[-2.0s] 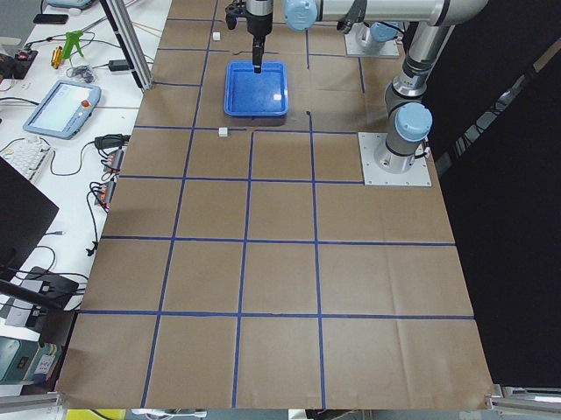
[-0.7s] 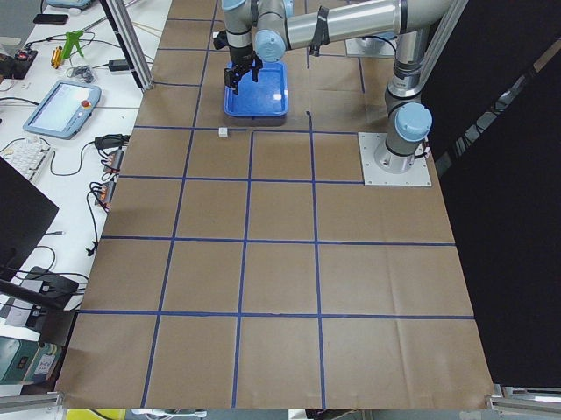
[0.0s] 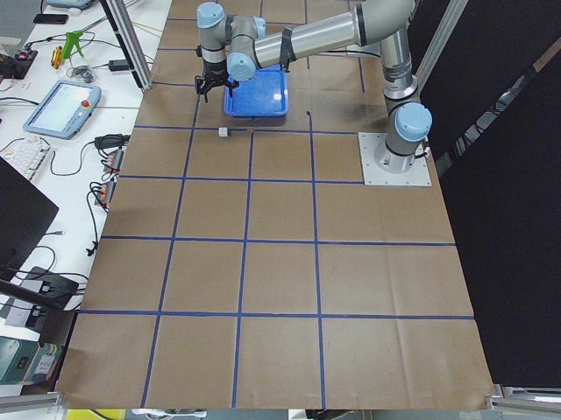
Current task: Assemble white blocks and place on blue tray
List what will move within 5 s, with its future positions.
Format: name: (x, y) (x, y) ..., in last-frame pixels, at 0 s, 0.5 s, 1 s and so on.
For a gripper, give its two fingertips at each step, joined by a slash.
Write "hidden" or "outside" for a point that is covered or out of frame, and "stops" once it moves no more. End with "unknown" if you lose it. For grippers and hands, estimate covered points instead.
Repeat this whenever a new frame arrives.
white block: (223, 132) (223, 132) (223, 132) (223, 132) (223, 128) (224, 122) (224, 115) (230, 107) (240, 97) (250, 87) (255, 88)
robot's left gripper: (208, 101)/(230, 97) (197, 110)/(220, 111) (199, 119)/(220, 121) (207, 127)/(228, 128) (212, 132)/(232, 132) (219, 134)/(227, 134) (218, 126)/(226, 126) (230, 99)/(238, 98) (243, 85)/(251, 83) (249, 87)/(257, 86) (253, 92)/(260, 90)
robot's right gripper: outside outside outside outside outside (223, 8)/(205, 9) (227, 19)/(209, 21) (225, 27)/(207, 28) (225, 32)/(207, 32) (227, 34)/(209, 34) (225, 36)/(211, 36)

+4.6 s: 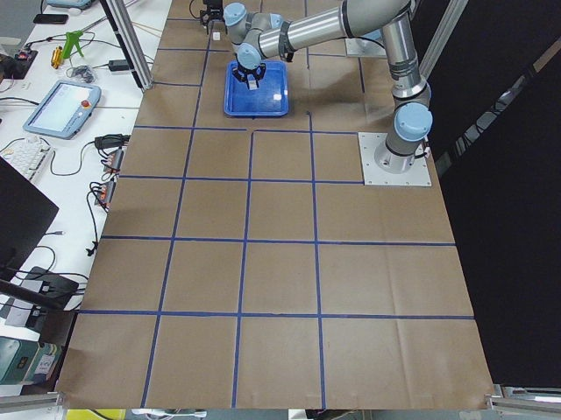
white block: (216, 36) (216, 36) (216, 36) (215, 33) (214, 28) (217, 18) (228, 25) (235, 39) (237, 58) (242, 65) (246, 71)
robot's left gripper: (250, 88)/(258, 87) (253, 93)/(261, 92) (256, 96)/(264, 95) (253, 96)/(267, 94) (250, 91)/(267, 89) (250, 82)/(270, 78) (254, 80)/(275, 74) (260, 83)/(281, 74) (262, 85)/(283, 76) stops
robot's right gripper: (227, 34)/(209, 34) (224, 36)/(212, 36) (222, 36)/(212, 36) (220, 36)/(213, 35) (218, 29)/(211, 29) (221, 18)/(214, 18) (234, 23)/(227, 22) (241, 42)/(234, 41) (242, 60)/(235, 58) (247, 67)/(240, 65) (251, 72)/(244, 70)

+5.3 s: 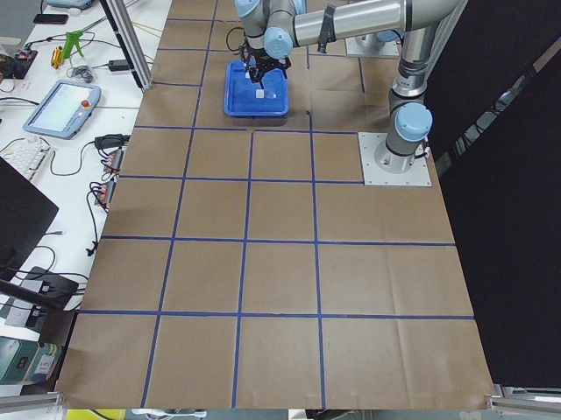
white block: (248, 74) (253, 79) (256, 82) (258, 85) stops
robot's left gripper: (264, 88)/(285, 79) (265, 89)/(286, 79) (266, 94)/(287, 84) (265, 98)/(285, 88) (262, 93)/(279, 79) (256, 82)/(268, 67) (258, 74)/(263, 58) stops
robot's right gripper: (254, 76)/(247, 74) (260, 81)/(253, 79) (264, 86)/(257, 84) stops

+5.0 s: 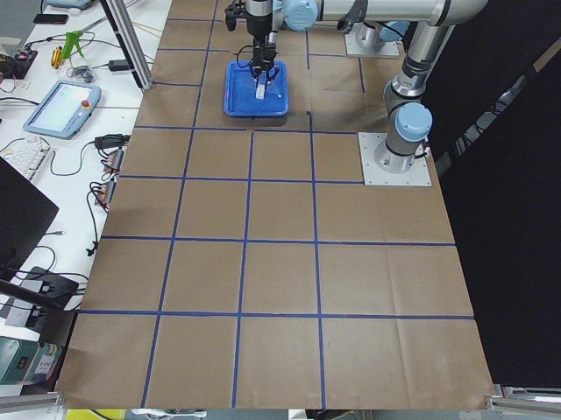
robot's left gripper: (259, 74)/(261, 56) (257, 83)/(257, 65) (254, 91)/(253, 73) (253, 91)/(252, 73) (253, 94)/(252, 75) stops
robot's right gripper: (265, 90)/(258, 89) (265, 90)/(258, 89) (267, 90)/(257, 88) (267, 90)/(256, 88) (271, 87)/(253, 84) (270, 80)/(251, 78) (270, 63)/(251, 62) (267, 37)/(252, 33) (262, 10)/(255, 1) outside outside

